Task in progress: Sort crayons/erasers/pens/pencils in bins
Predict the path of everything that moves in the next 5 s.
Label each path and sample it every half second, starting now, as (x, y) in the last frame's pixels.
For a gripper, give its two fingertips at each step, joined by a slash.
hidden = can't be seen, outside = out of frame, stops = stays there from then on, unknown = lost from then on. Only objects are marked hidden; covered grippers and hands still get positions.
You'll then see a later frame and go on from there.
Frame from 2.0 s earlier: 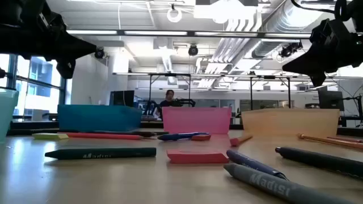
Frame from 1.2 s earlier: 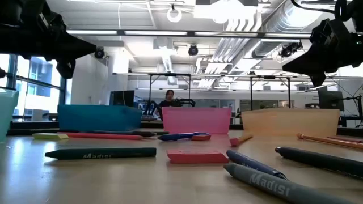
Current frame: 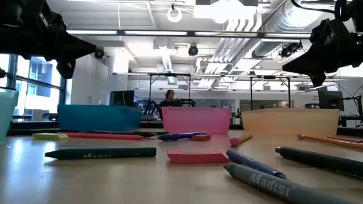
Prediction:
robot's left gripper: (97, 49)/(97, 49) (97, 49)/(97, 49) (98, 46)/(98, 46) (98, 46)/(98, 46) (98, 49)/(96, 42) (96, 21)/(92, 10) (94, 29)/(94, 19) (69, 66)/(71, 61) (62, 87)/(66, 84) (50, 107)/(51, 107) (39, 111)/(40, 113)

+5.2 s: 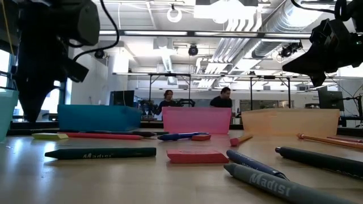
black pen: (41, 131) (41, 131) (41, 131) (43, 128) (46, 125) (55, 115) (91, 84) (110, 76) (108, 86) (105, 93) hidden
robot's left gripper: (31, 121)/(33, 123) (32, 128)/(33, 131) (30, 136)/(30, 138) (31, 137)/(30, 138) (33, 135)/(32, 135) (51, 120)/(51, 119) (99, 79)/(99, 78) (111, 78)/(111, 77) (111, 93)/(112, 93) (104, 96)/(105, 96) (98, 110)/(98, 109)

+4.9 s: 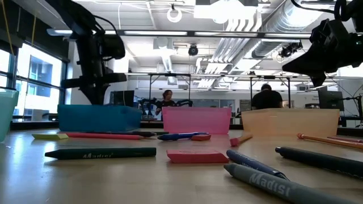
orange pencil: (332, 141) (332, 141) (332, 141) (332, 141) (332, 141) (332, 141) (332, 141) (332, 141) (332, 141) (332, 141) (324, 126)
robot's left gripper: (98, 108)/(99, 108) (94, 111)/(98, 110) (100, 105)/(107, 104) (116, 74)/(121, 71) (120, 64)/(124, 59) (121, 57)/(123, 51) (121, 56)/(123, 50) (121, 56)/(123, 50) (121, 56)/(123, 50) (121, 56)/(123, 50) (116, 59)/(118, 53)
robot's right gripper: (282, 70)/(282, 70) (282, 70)/(282, 70) (280, 62)/(280, 62) (279, 37)/(279, 37) (280, 56)/(280, 56) (293, 81)/(293, 81) (294, 103)/(305, 106) (301, 130)/(315, 130) (293, 137)/(306, 137) (304, 143)/(310, 143) (296, 129)/(296, 129)

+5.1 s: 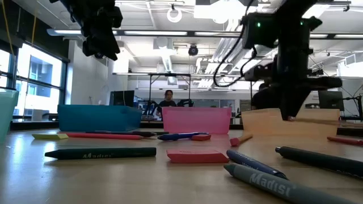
orange pencil: (322, 122) (281, 88) (269, 79) (276, 93) hidden hidden hidden hidden hidden hidden hidden
robot's left gripper: (116, 59)/(118, 53) (117, 59)/(119, 53) (116, 61)/(120, 55) (115, 63)/(121, 56) (115, 61)/(121, 54) (114, 59)/(119, 50) (112, 58)/(113, 49) (114, 59)/(111, 53) (119, 85)/(116, 80) (142, 87)/(142, 82) (143, 112)/(143, 111)
robot's right gripper: (288, 120)/(288, 120) (253, 73)/(253, 73) (248, 59)/(248, 59) (252, 79)/(253, 79) (258, 106)/(259, 106) (259, 113)/(261, 113) (263, 102)/(268, 102) (251, 74)/(256, 76) (253, 72)/(259, 74) (260, 64)/(265, 67) (261, 64)/(265, 66)

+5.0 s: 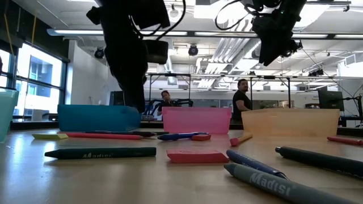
dark blue pen: (121, 133) (121, 133) (120, 133) (119, 126) (118, 99) (116, 79) (108, 90) hidden hidden hidden hidden
robot's left gripper: (143, 112)/(143, 111) (140, 132)/(140, 135) (142, 136)/(141, 137) (141, 134)/(141, 134) (145, 92)/(145, 92) (131, 65)/(132, 65) (120, 86)/(120, 86) (116, 103)/(116, 103) (113, 111)/(113, 111) (112, 112)/(115, 112) (116, 99)/(119, 99)
robot's right gripper: (261, 64)/(265, 66) (261, 64)/(264, 66) (261, 64)/(265, 66) (261, 64)/(265, 66) (261, 64)/(265, 66) (261, 64)/(264, 66) (260, 64)/(264, 66) (257, 62)/(263, 65) (252, 62)/(258, 66) (254, 66)/(262, 70) (263, 57)/(273, 62)

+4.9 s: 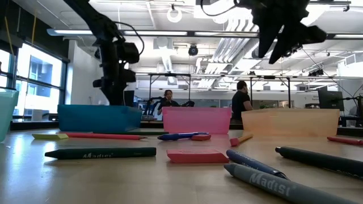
green eraser: hidden hidden hidden hidden hidden hidden hidden hidden hidden (358, 99) (275, 60)
robot's left gripper: (114, 104)/(118, 104) (126, 78)/(129, 76) (113, 70)/(114, 65) (108, 45)/(109, 37) (102, 38)/(103, 29) (98, 35)/(98, 25) (98, 35)/(98, 25) (91, 40)/(91, 31) (73, 47)/(72, 40) (76, 49)/(75, 44) (81, 50)/(81, 47)
robot's right gripper: (261, 59)/(270, 64) (270, 39)/(281, 47) (269, 25)/(281, 36) (327, 44)/(336, 53) outside outside outside outside outside outside (258, 59)/(262, 63)

